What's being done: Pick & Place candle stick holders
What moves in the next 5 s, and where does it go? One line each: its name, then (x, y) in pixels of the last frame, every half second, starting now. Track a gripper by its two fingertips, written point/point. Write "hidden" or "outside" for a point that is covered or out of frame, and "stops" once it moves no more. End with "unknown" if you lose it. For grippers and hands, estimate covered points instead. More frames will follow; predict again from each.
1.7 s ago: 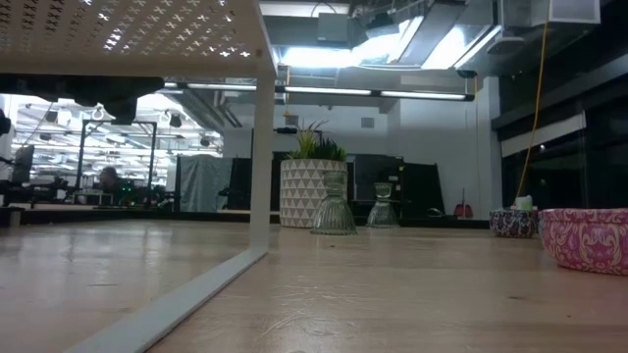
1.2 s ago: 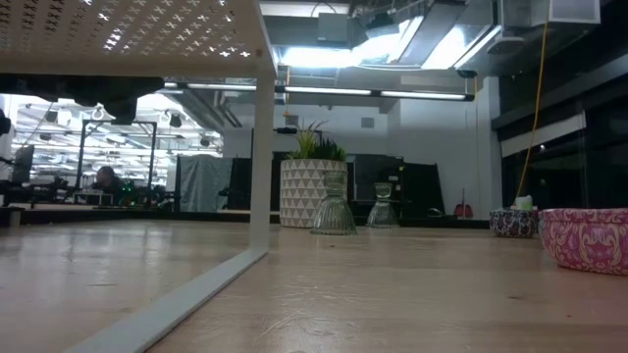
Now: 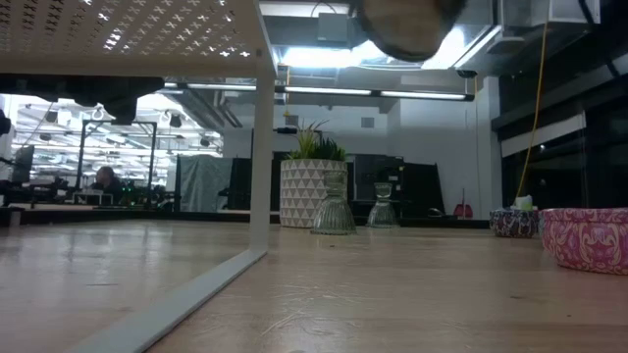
dark round holder with brown base: (409, 18) (346, 9) (294, 4) (273, 3) (253, 2) (244, 4) stops
white perforated metal shelf: (147, 123) (147, 123) (147, 123) (147, 123) (137, 122) (130, 122) stops
robot's right gripper: outside/(402, 14) outside outside outside outside outside outside outside outside outside outside

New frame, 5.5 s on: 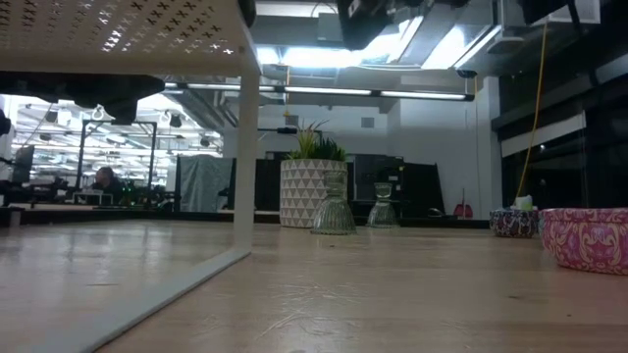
robot's left gripper: (164, 91)/(164, 91) (164, 91)/(163, 91) (164, 92)/(164, 91) (164, 92)/(163, 91) (164, 92)/(164, 91) (164, 91)/(164, 91) (164, 91)/(164, 91) (165, 66)/(165, 66) (145, 13)/(144, 13) outside outside
robot's right gripper: outside outside outside outside outside outside (222, 11)/(222, 12) (232, 34)/(232, 34) (242, 43)/(242, 44) (244, 61)/(244, 61) (242, 57)/(242, 57)

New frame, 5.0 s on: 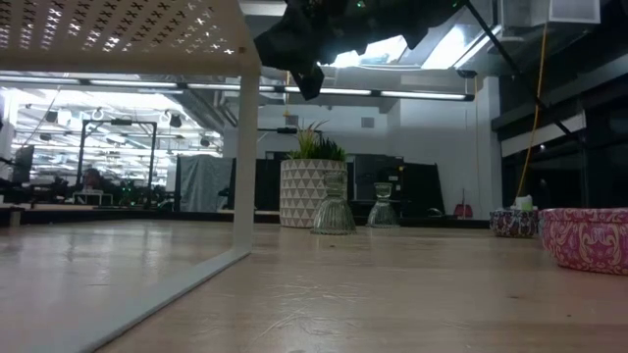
robot's right gripper: (242, 57)/(242, 57) (240, 47)/(240, 47) (238, 37)/(238, 37) (238, 36)/(238, 36) (237, 35)/(237, 35) (244, 37)/(244, 37) (248, 50)/(248, 50) stops

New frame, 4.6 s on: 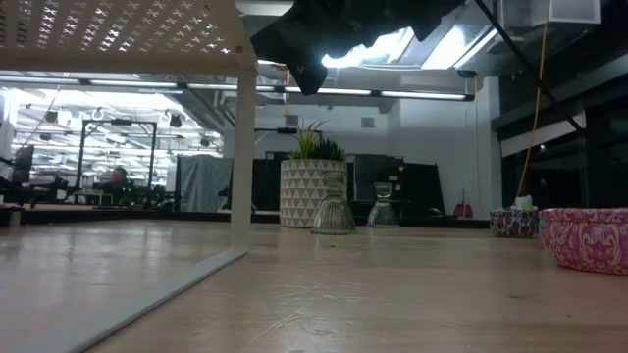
robot's left gripper: outside outside outside outside outside outside outside outside outside (147, 13)/(147, 12) (156, 28)/(156, 27)
robot's right gripper: (247, 51)/(247, 51) (247, 50)/(247, 51) (243, 42)/(243, 42) (238, 33)/(238, 33) (239, 32)/(239, 32) (239, 33)/(239, 33) (239, 33)/(239, 33) (249, 60)/(249, 60) (278, 78)/(278, 78) (369, 39)/(369, 39) (438, 59)/(438, 59)

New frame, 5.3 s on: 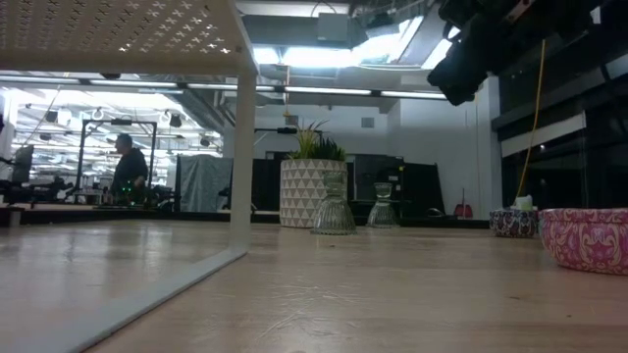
ribbed clear glass candlestick holder: (334, 204) (334, 204) (334, 204) (334, 204) (334, 204) (336, 204) (338, 204) (342, 204) (344, 202) (326, 171) (287, 99)
robot's left gripper: (156, 28)/(156, 27) (156, 28)/(156, 27) (158, 31)/(157, 31) (163, 46)/(160, 36) (167, 56)/(164, 43) (167, 55)/(164, 42) (167, 55)/(164, 42) (167, 56)/(164, 42) (167, 56)/(164, 42) (165, 37)/(158, 15) (186, 12)/outside
robot's right gripper: (430, 81)/(430, 82) (412, 92)/(408, 100) (384, 111)/(378, 118) (356, 140)/(352, 143) (342, 163)/(338, 162) (343, 181)/(339, 176) (345, 182)/(341, 175) (346, 183)/(342, 176) (344, 184)/(342, 181) (337, 148)/(336, 147) (302, 67)/(301, 67)

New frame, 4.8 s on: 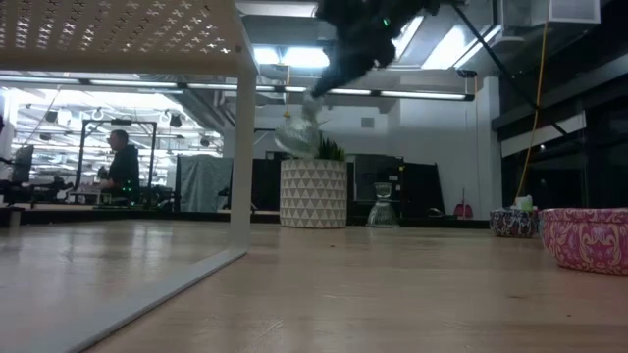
ribbed clear glass candlestick holder: (302, 126) (276, 77) (267, 63) (260, 59) (261, 60) hidden hidden hidden hidden hidden hidden
robot's left gripper: (170, 24)/outside (230, 22)/outside (274, 60)/(282, 37) (285, 63)/(292, 45) (286, 57)/(289, 47) (273, 21)/(269, 9) outside outside outside outside outside
robot's right gripper: (313, 95)/(312, 95) (293, 44)/(293, 44) (287, 31)/(287, 31) (285, 26)/(284, 26) (286, 27)/(285, 27) outside/(294, 2) outside outside stops

